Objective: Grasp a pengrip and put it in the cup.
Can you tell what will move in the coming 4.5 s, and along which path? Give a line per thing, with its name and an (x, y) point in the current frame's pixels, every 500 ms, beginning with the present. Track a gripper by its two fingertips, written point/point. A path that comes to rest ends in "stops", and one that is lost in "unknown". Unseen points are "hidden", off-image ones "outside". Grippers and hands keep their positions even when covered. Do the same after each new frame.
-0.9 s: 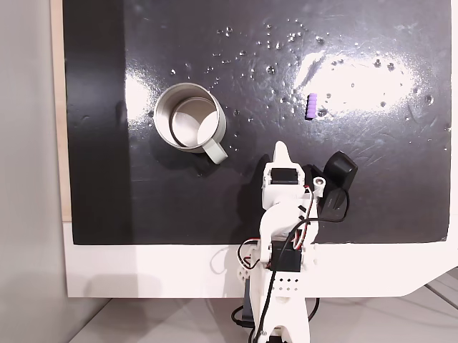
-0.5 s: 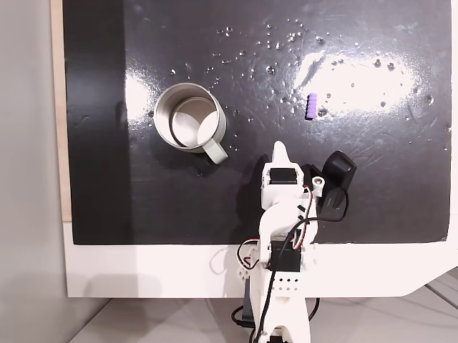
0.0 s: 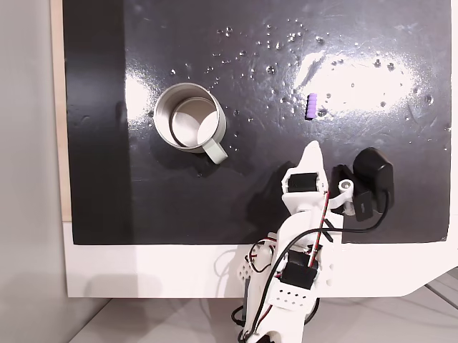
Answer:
gripper: (322, 149)/(322, 149) (353, 137)/(353, 137) (367, 111)/(367, 111) (354, 89)/(354, 89) (326, 100)/(308, 87) (318, 105)/(295, 96) (316, 108)/(315, 107) (307, 99)/(307, 99) (260, 89)/(259, 89) (203, 109)/(202, 108)

